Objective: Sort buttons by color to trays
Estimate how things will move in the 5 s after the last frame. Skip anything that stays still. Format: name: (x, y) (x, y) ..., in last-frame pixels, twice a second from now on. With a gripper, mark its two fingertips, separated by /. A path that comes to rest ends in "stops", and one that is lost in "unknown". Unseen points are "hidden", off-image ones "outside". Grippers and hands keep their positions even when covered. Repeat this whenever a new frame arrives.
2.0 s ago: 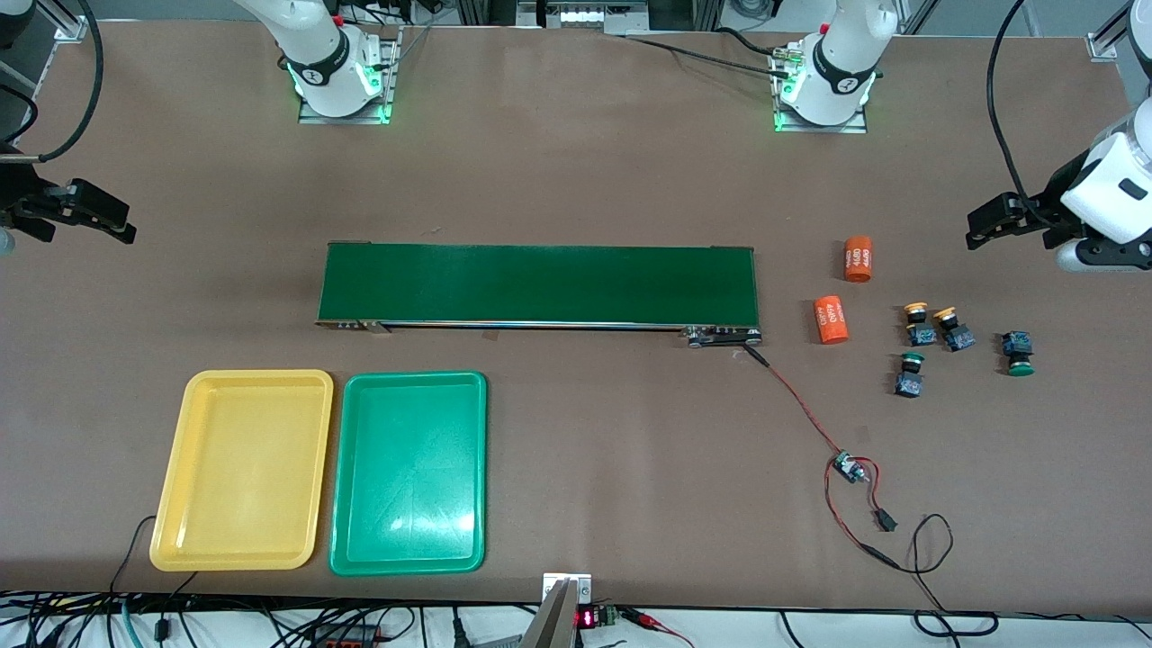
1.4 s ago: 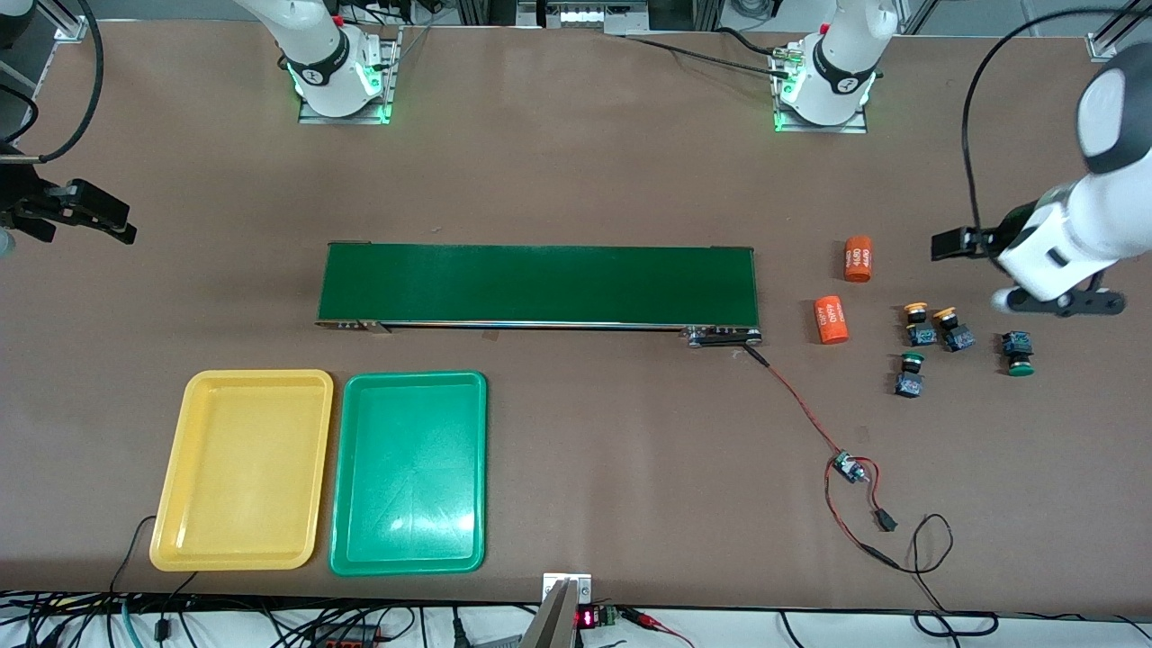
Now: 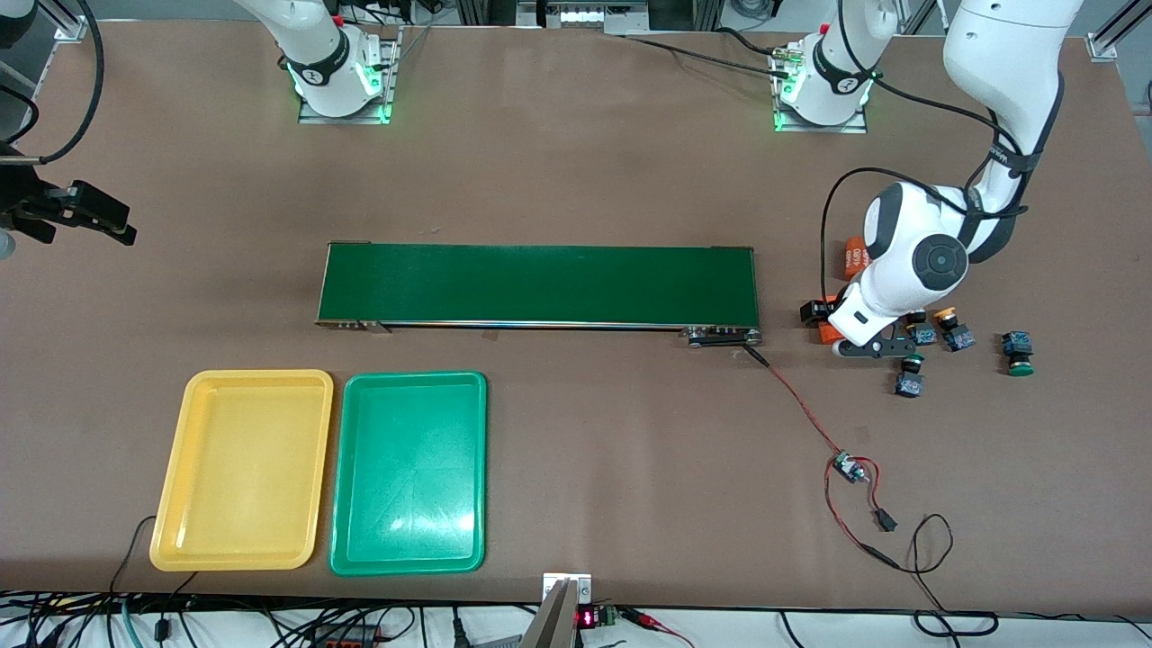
orange cylinder: (830, 319) (826, 316) (823, 311) hidden (716, 286) (713, 285) (703, 282) (690, 281) (680, 281) (670, 281) (660, 281)
robot's left gripper: (807, 321)/(849, 320) (812, 326)/(836, 326) (789, 294)/(816, 300) (722, 264)/(737, 286) (716, 274)/(717, 299) (718, 273)/(717, 310) (747, 278)/(758, 329) (822, 317)/(870, 350) (875, 350)/(932, 358) (896, 373)/(948, 376) (880, 379)/(928, 383)

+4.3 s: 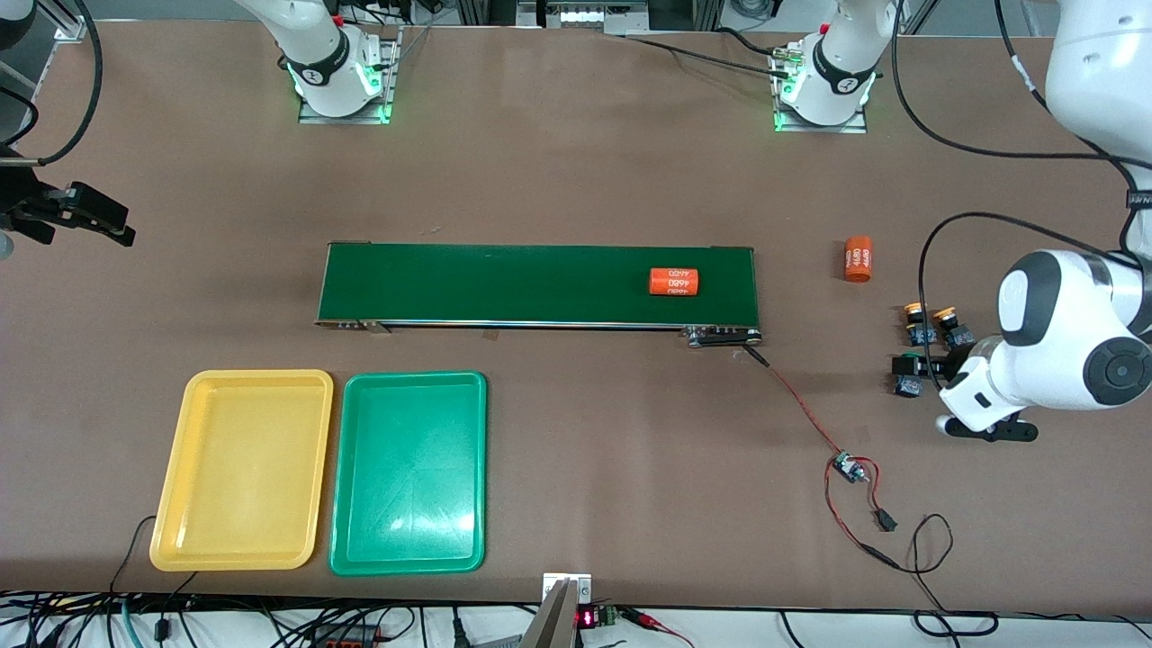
orange cylinder: (673, 281) (664, 281) (652, 281) (643, 281) (632, 281) (621, 281) (611, 281) (602, 281) (590, 281) (578, 281) (567, 281)
green push button: (911, 374) (910, 374) (902, 374) (891, 364) (828, 338) (765, 313) (701, 287) (690, 284) (679, 284) (668, 284) (657, 284)
robot's left gripper: (896, 368)/(948, 371) (886, 379)/(936, 384) (879, 376)/(915, 379) (878, 365)/(900, 368) (780, 309)/(803, 315) (692, 286)/(714, 290) (687, 287)/(728, 291) (762, 321)/(816, 316) (890, 354)/(946, 346) (966, 357)/(1020, 348) (997, 350)/(1047, 347)

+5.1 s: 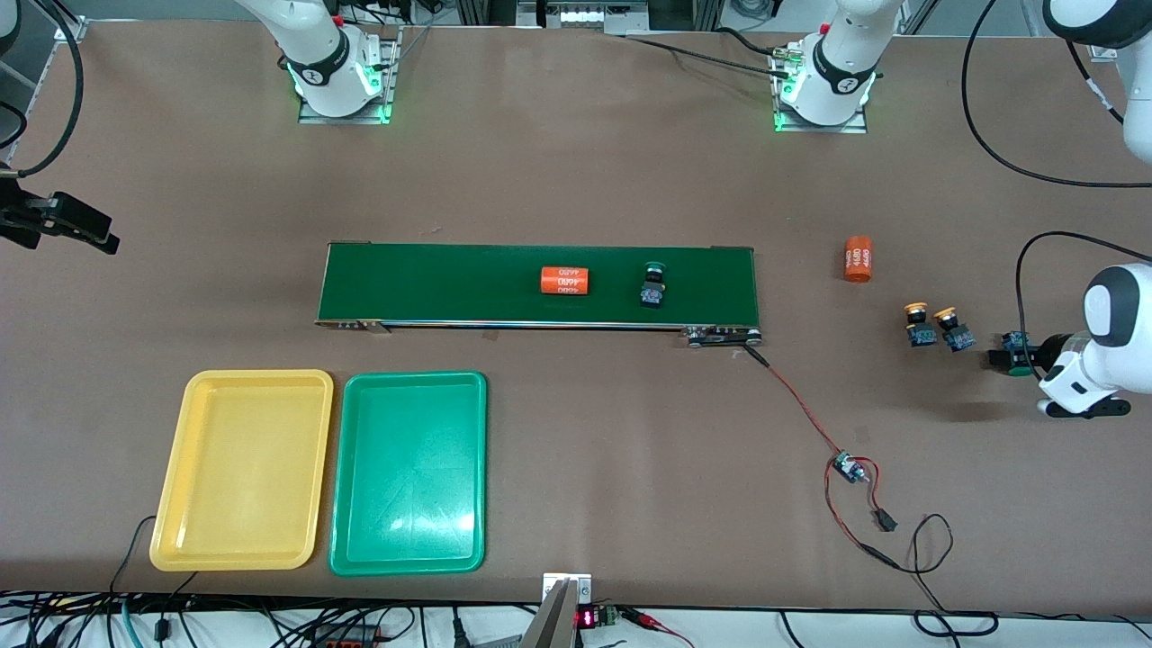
orange cylinder: (563, 281) (552, 281) (541, 281) (530, 280) (519, 279) (509, 279) (498, 279) (487, 279) (476, 279) (468, 279) hidden
green push button: (653, 284) (642, 284) (631, 284) (619, 284) (609, 284) (597, 284) (586, 284) (575, 283) (564, 283) (554, 283) (546, 282)
green push button: (1019, 353) (1017, 354) (992, 351) (862, 319) (726, 290) (685, 285) (680, 283) (669, 283) (658, 283) (648, 283) (637, 283)
robot's left gripper: (992, 355)/(1041, 352) (1003, 357)/(1024, 357) (982, 352)/(1004, 355) (847, 318)/(870, 320) (707, 297)/(729, 298) (678, 282)/(698, 282) (679, 297)/(724, 294) (754, 323)/(810, 315) (870, 339)/(926, 342) (851, 297)/(901, 306) (845, 258)/(891, 267)
robot's right gripper: (39, 242)/(112, 248) (39, 242)/(112, 248) (39, 242)/(112, 248) (39, 242)/(111, 248) (36, 242)/(107, 248) (33, 237)/(106, 243) (39, 238)/(113, 243) (148, 274)/(211, 272) (325, 299)/(383, 297) (436, 293)/(489, 297) (490, 276)/(541, 278)

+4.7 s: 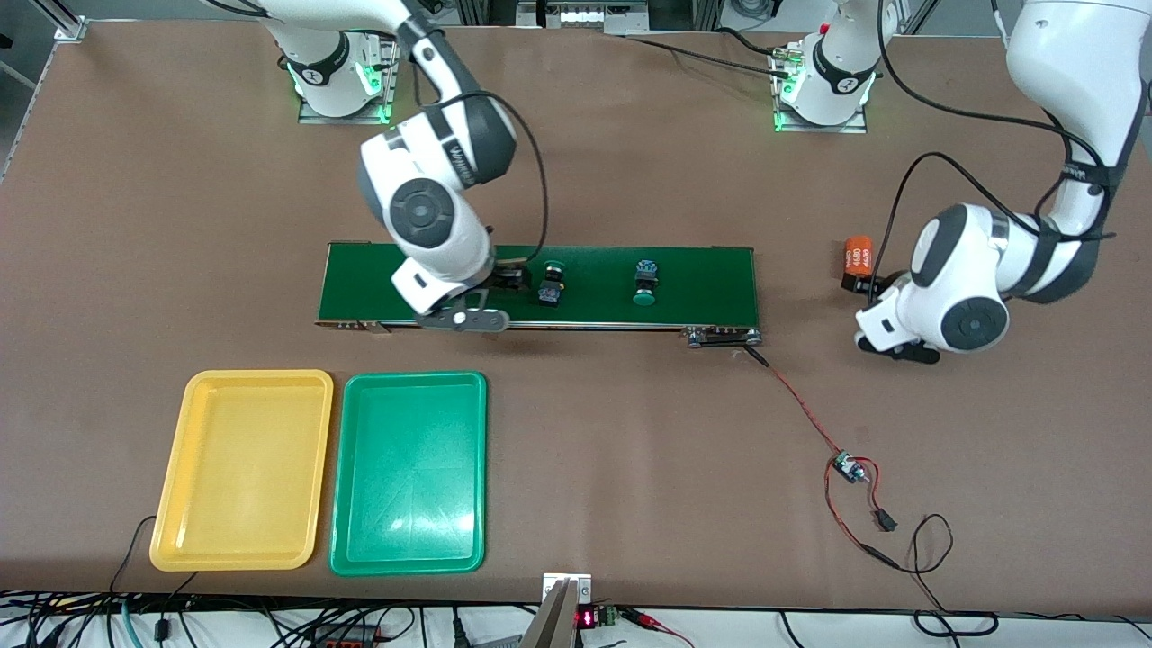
orange cylinder: hidden hidden (441, 279) (431, 279) (420, 278) (409, 277) (397, 277) (387, 277) hidden (365, 277) (353, 277)
orange cylinder: (859, 259) (859, 259) (852, 264) (832, 278) (780, 291) (722, 297) (693, 296) (686, 284) (676, 283) (667, 283) (656, 283)
green push button: (551, 283) (543, 281) (520, 294) (467, 330) (416, 378) (391, 415) (385, 430) stops
green push button: (644, 283) (633, 283) (622, 283) (611, 283) (600, 283) (589, 282) (577, 281) (567, 281) (558, 281) (546, 281) (536, 281)
robot's left gripper: (853, 278)/(903, 287) (839, 246)/(884, 255) (841, 265)/(864, 269) (846, 285)/(871, 285) (772, 309)/(791, 292) (710, 323)/(718, 298) (689, 312)/(696, 288) (689, 314)/(703, 271) (751, 339)/(766, 291) (839, 347)/(874, 315) (896, 336)/(949, 330)
robot's right gripper: (461, 284)/(514, 288) (498, 281)/(548, 282) (514, 286)/(540, 287) (496, 307)/(519, 312) (388, 385)/(410, 392) (377, 424)/(399, 429) (372, 431)/(402, 432) (361, 417)/(412, 416) (398, 355)/(452, 357) (460, 299)/(514, 305) (488, 289)/(539, 293)

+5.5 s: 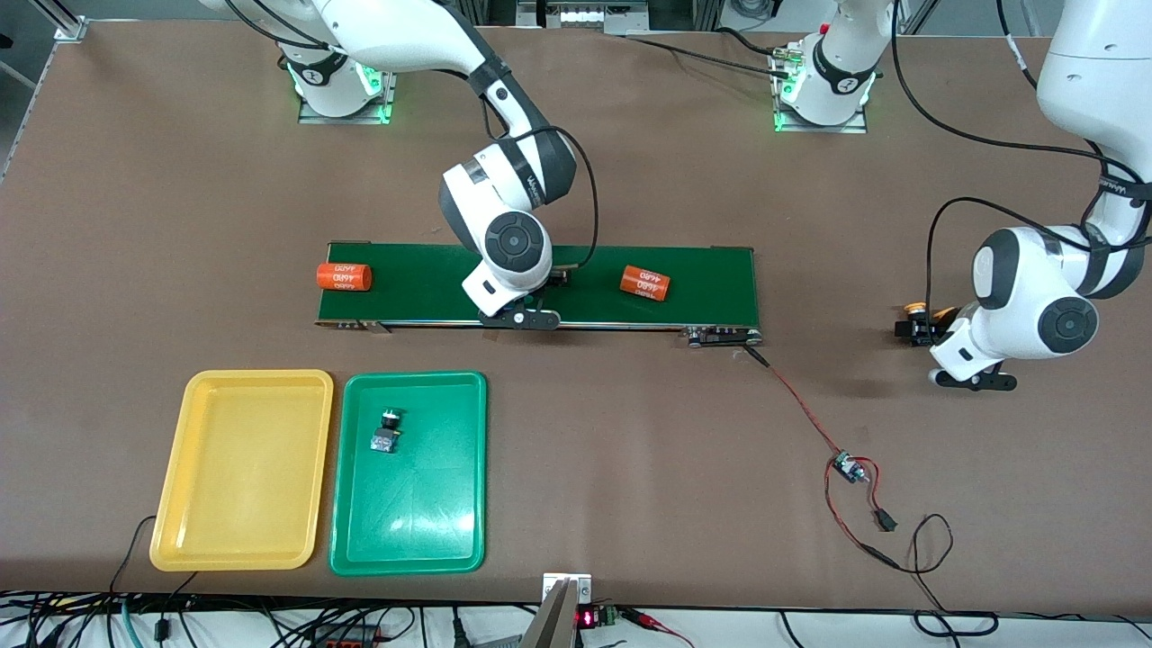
orange cylinder: (344, 275) (324, 278) (304, 281) (287, 283) (276, 285) (272, 286) (272, 286) hidden (272, 286) stops
orange cylinder: (644, 283) (633, 283) (621, 283) (609, 282) (598, 281) (588, 281) (576, 281) (565, 281) (553, 279) (542, 279) (531, 279)
green push button: hidden hidden hidden (443, 367) (446, 407) (446, 428) stops
yellow push button: (918, 324) (890, 324) (863, 324) (820, 318) (731, 292) (692, 284) (682, 286) (671, 285) (660, 284) (648, 284) (637, 284)
robot's left gripper: (901, 332)/(948, 334) (887, 321)/(929, 323) (896, 325)/(916, 325) (796, 316)/(817, 317) (699, 284)/(720, 286) (680, 283)/(715, 286) (760, 308)/(812, 303) (885, 327)/(939, 325) (946, 356)/(997, 349) (947, 352)/(991, 341) (936, 335)/(955, 327)
robot's right gripper: (501, 279)/(549, 283) (507, 280)/(536, 283) (492, 303)/(514, 306) (419, 375)/(443, 377) (432, 426)/(455, 426) (432, 436)/(453, 433) (426, 435)/(463, 430) (345, 418)/(401, 414) (272, 413)/(334, 413) (167, 349)/(229, 353) (163, 314)/(227, 313)

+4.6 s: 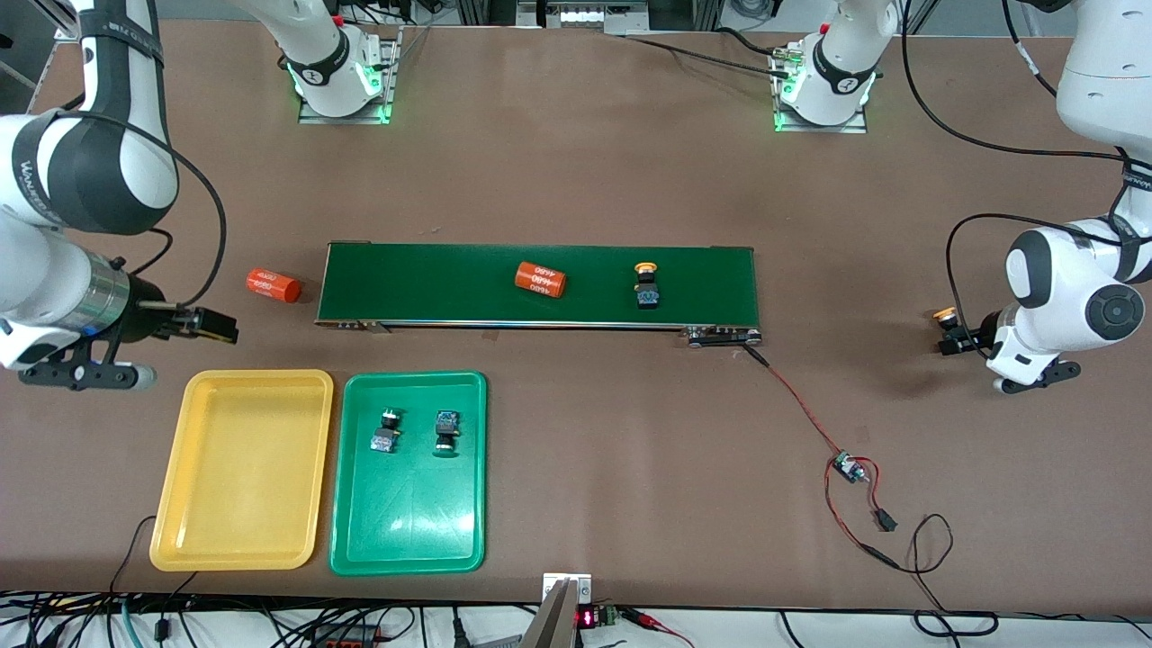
orange cylinder: (540, 279) (529, 279) (517, 279) (508, 279) (496, 279) (484, 279) (473, 278) (462, 277) (449, 277) (438, 277) (427, 277)
yellow push button: (646, 284) (635, 284) (623, 284) (614, 284) (602, 284) (590, 284) (579, 284) (568, 283) (557, 283) (546, 282) (540, 281)
yellow push button: (954, 329) (940, 326) (899, 329) (787, 303) (732, 294) (693, 288) (684, 288) (674, 288) (663, 288) (651, 288) (639, 288)
robot's left gripper: (943, 347)/(984, 335) (932, 334)/(950, 326) (887, 339)/(906, 334) (772, 309)/(794, 310) (701, 295)/(722, 297) (679, 290)/(715, 291) (692, 312)/(743, 313) (838, 324)/(896, 328) (943, 270)/(1016, 273) (970, 245)/(1045, 246) (962, 238)/(1038, 240)
robot's right gripper: (169, 334)/(231, 338) (153, 310)/(218, 309) (112, 287)/(176, 291) (222, 294)/(284, 297) (289, 291)/(349, 290) (362, 285)/(420, 281) (436, 273)/(490, 270) (474, 276)/(525, 274) (495, 296)/(544, 295) (501, 295)/(551, 293) (507, 292)/(548, 290)

